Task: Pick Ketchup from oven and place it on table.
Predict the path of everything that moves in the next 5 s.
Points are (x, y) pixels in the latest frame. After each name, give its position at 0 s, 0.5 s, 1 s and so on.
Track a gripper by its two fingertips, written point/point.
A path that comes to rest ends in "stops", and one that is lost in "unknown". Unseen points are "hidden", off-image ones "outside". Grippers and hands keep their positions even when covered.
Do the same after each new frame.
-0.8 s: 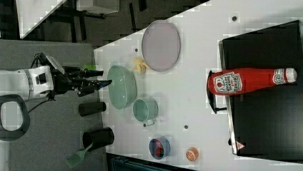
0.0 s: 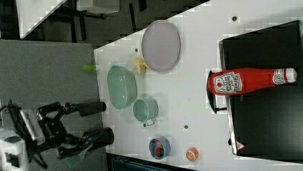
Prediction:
red ketchup bottle: (248, 80) (248, 80) (249, 80) (251, 80) (245, 78) (223, 74) (201, 71) (168, 70) (107, 76) (134, 85) (159, 89)
black robot gripper: (90, 104)/(102, 132) (156, 89)/(167, 119) (197, 79)/(206, 109) (218, 74)/(225, 103) (226, 69)/(231, 97) (206, 66)/(211, 94) (185, 64)/(190, 92) (154, 66)/(160, 91) (96, 79)/(105, 94) (122, 87)/(133, 100) (149, 90)/(159, 103)

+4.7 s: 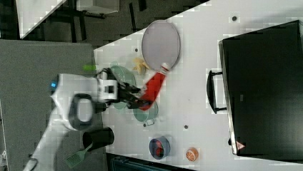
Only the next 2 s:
red ketchup bottle: (152, 89) (165, 89) (177, 89) (181, 90) (182, 90)
black robot gripper: (141, 90)/(152, 103) (154, 90)/(164, 103) (168, 91)/(176, 103) (153, 83)/(163, 98) (134, 74)/(144, 91)

